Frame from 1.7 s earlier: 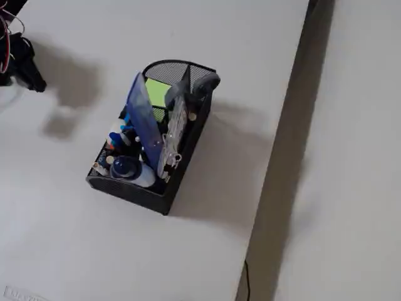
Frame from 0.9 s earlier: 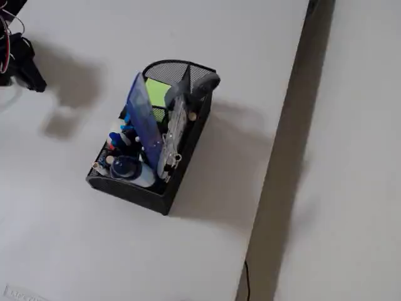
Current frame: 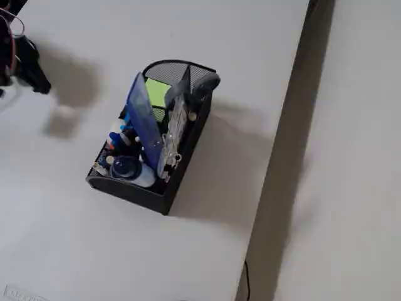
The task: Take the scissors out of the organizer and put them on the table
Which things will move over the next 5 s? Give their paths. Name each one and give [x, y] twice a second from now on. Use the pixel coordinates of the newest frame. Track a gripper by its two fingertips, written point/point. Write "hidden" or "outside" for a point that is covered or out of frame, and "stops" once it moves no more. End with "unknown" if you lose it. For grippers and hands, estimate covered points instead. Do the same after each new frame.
black robot gripper: [44, 93]/[49, 89] [86, 95]/[106, 82] [128, 96]/[162, 75] [143, 102]/[174, 82] [151, 109]/[175, 92] [157, 112]/[175, 97] [155, 99]/[171, 81] [153, 85]/[168, 66] [154, 75]/[167, 55] [167, 82]/[176, 68] [172, 93]/[181, 86]

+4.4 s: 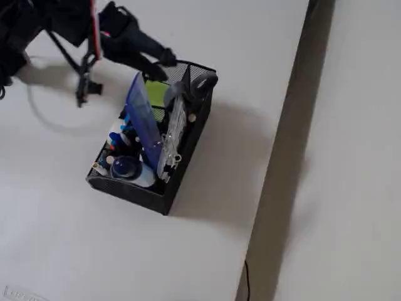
gray-handled scissors: [186, 100] [186, 100] [181, 91] [177, 82] [173, 74] hidden hidden hidden [62, 123] [66, 130] [66, 130]
black robot gripper: [165, 79]/[175, 63] [173, 95]/[182, 87] [168, 87]/[177, 80] [163, 79]/[171, 73] [159, 73]/[166, 67] outside outside outside [83, 83]/[90, 73] [95, 94]/[115, 55] [66, 72]/[76, 59]

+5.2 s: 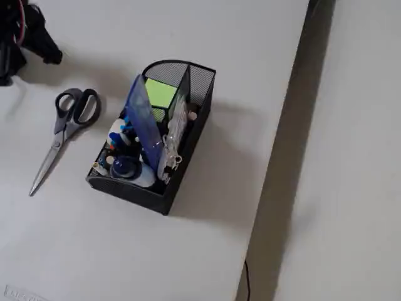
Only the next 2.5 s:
black robot gripper: [54, 63]/[60, 60] [53, 73]/[59, 70] [52, 83]/[58, 80] stops

